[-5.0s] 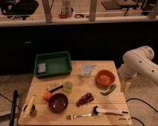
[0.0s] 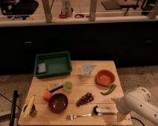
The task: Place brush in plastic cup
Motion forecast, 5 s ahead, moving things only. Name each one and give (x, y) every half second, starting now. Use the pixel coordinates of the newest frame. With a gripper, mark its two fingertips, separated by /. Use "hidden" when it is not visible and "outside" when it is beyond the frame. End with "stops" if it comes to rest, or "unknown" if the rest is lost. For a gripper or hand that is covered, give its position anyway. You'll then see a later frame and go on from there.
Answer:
white dish brush with black bristles: (110, 112) (110, 112) (110, 112) (110, 112) (110, 112) (110, 112) (110, 112) (110, 111) (109, 110) (107, 106) (106, 102)
robot's right gripper: (120, 121)/(113, 101) (120, 122)/(112, 101) (120, 122)/(112, 102) (119, 122)/(111, 102) (119, 122)/(111, 102) (120, 123)/(112, 103) (117, 119)/(112, 107) (116, 114)/(115, 112) (115, 110)/(115, 108) (115, 106)/(115, 105) (112, 102)/(111, 100)

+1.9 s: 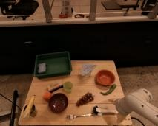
white dish brush with black bristles: (110, 112) (110, 112) (110, 112) (110, 111) (109, 110) (107, 107) (106, 103) (104, 100) (102, 98) (99, 95) (97, 92)
robot's right gripper: (120, 122)/(111, 102) (120, 123)/(112, 103) (118, 121)/(112, 106) (116, 115)/(114, 111) (115, 111)/(115, 110) (115, 106)/(115, 105) (113, 103)/(113, 102) (110, 99)/(109, 98) (104, 94)/(103, 93) (99, 90)/(98, 89) (94, 88)/(93, 87)

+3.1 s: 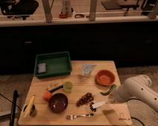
white dish brush with black bristles: (106, 102) (103, 100) (101, 97) (99, 95) (97, 92) (94, 89) (92, 87) (90, 84) (87, 81) (85, 79) (83, 76)
robot's right gripper: (112, 102)/(111, 100) (109, 98)/(108, 97) (104, 93)/(103, 92) (98, 89)/(98, 88) (93, 87)/(92, 86) (91, 83)/(91, 82) (92, 79)/(91, 78) (92, 76)/(92, 75) (91, 75)/(91, 74) (90, 74)/(90, 73) (88, 74)/(88, 73)

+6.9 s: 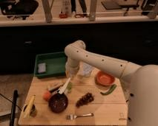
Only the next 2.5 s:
white dish brush with black bristles: (65, 85) (64, 87) (63, 88) (63, 88) (63, 89) (64, 89)
robot's right gripper: (71, 80)/(70, 79) (69, 82)/(68, 81) (68, 83)/(67, 83) (68, 84)/(66, 83) (73, 87)/(62, 81) (75, 87)/(61, 79)

